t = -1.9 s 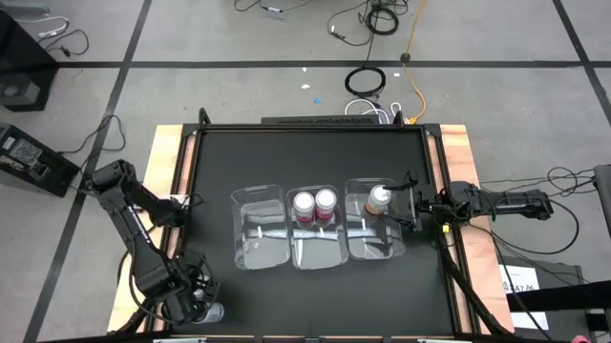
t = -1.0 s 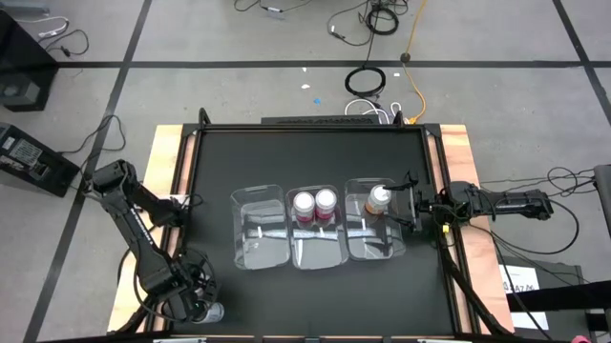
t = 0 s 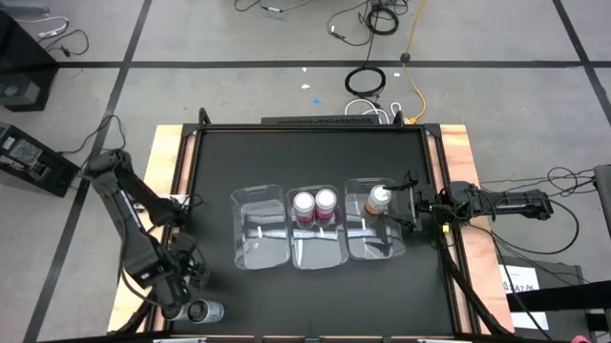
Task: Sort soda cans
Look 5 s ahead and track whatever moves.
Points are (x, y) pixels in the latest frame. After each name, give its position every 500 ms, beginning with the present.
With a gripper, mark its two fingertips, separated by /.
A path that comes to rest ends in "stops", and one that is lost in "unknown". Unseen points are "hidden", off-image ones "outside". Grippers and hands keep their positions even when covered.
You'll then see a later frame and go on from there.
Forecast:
orange bottle with white cap: (185, 281) (180, 256) (204, 233) (264, 205) (322, 197) (357, 192) (360, 194) (355, 201) (354, 202) (357, 199) (360, 198)
left gripper: (177, 287)/(195, 276) (171, 264)/(188, 250) (193, 243)/(205, 226) (258, 214)/(265, 195) (316, 205)/(323, 188) (353, 201)/(359, 184) (356, 203)/(362, 186) (352, 210)/(358, 192) (352, 211)/(356, 193) (356, 209)/(360, 190) (360, 209)/(363, 190)

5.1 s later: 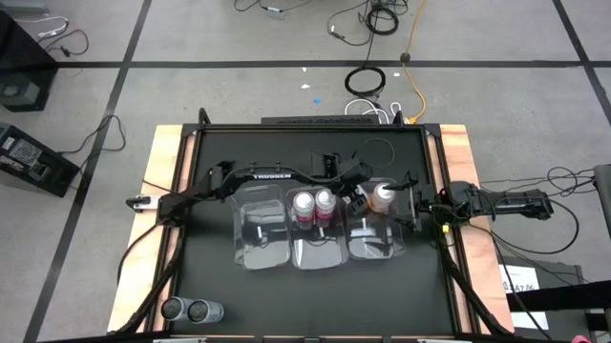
left gripper: (361, 209)/(364, 190) (361, 209)/(364, 190) (362, 209)/(365, 189) (363, 210)/(366, 185) (363, 211)/(367, 184) (361, 208)/(365, 181) (357, 204)/(361, 176) (334, 198)/(340, 167) (307, 213)/(313, 182) (301, 238)/(311, 205) (269, 247)/(283, 213)

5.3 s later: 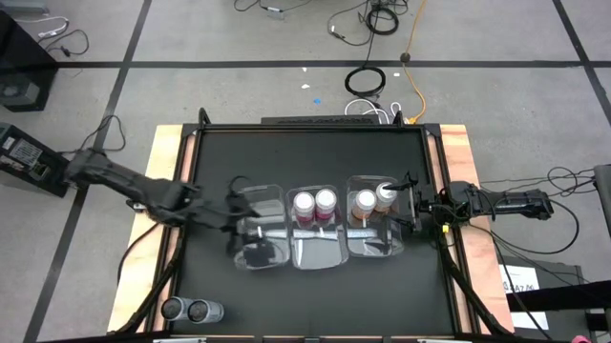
left gripper: (244, 250)/(261, 216) (221, 241)/(232, 216) (221, 231)/(223, 211) (231, 226)/(224, 207) (219, 261)/(230, 241) (202, 285)/(225, 267) (188, 303)/(216, 285) (181, 311)/(210, 293) (185, 318)/(212, 298) (194, 323)/(211, 298) (199, 323)/(209, 299)

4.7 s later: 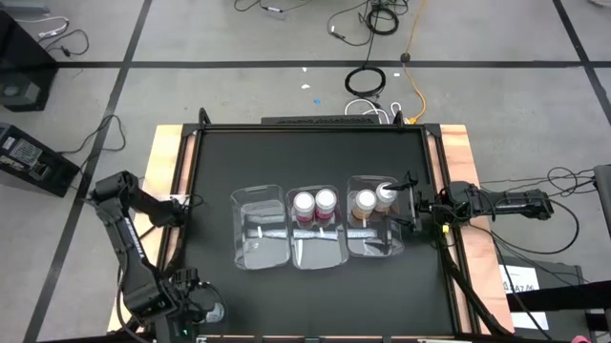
silver soda can: (205, 312) (205, 312) (204, 299) (203, 286) (225, 252) (251, 217) (265, 204) (271, 202) stops
left gripper: (198, 325)/(211, 297) (200, 322)/(208, 300) (199, 309)/(207, 288) (197, 297)/(206, 275) (221, 263)/(230, 241) (248, 230)/(256, 207) (263, 216)/(269, 194) (269, 214)/(274, 192) stops

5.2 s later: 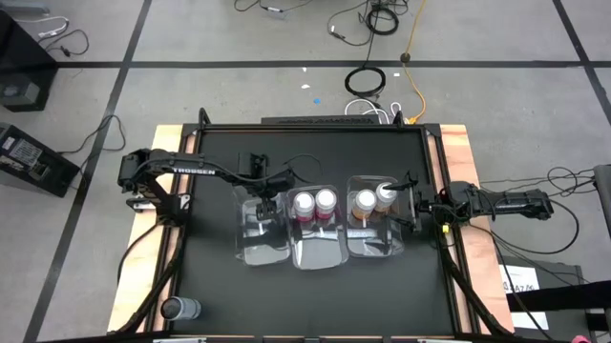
left gripper: (267, 213)/(273, 190) (267, 215)/(274, 186) (255, 212)/(263, 181) (240, 209)/(248, 175) (216, 221)/(225, 187) (203, 244)/(218, 214) (176, 272)/(201, 251) (151, 298)/(180, 284) (159, 318)/(179, 290) (165, 324)/(179, 292) (168, 324)/(180, 293)

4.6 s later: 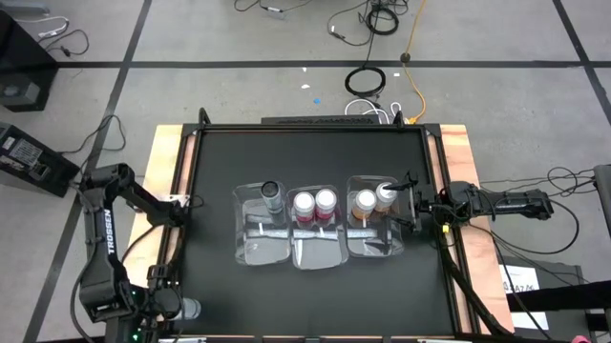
silver soda can: (180, 309) (180, 309) (180, 309) (180, 309) (180, 309) (181, 308) (184, 302) (186, 297) (197, 271) (211, 235) (220, 214)
left gripper: (166, 324)/(180, 293) (168, 324)/(180, 293) (170, 324)/(181, 293) (174, 324)/(182, 295) (177, 322)/(182, 297) (178, 319)/(183, 297) (179, 314)/(186, 292) (181, 308)/(189, 286) (190, 282)/(200, 260) (203, 245)/(214, 224) (211, 225)/(221, 203)

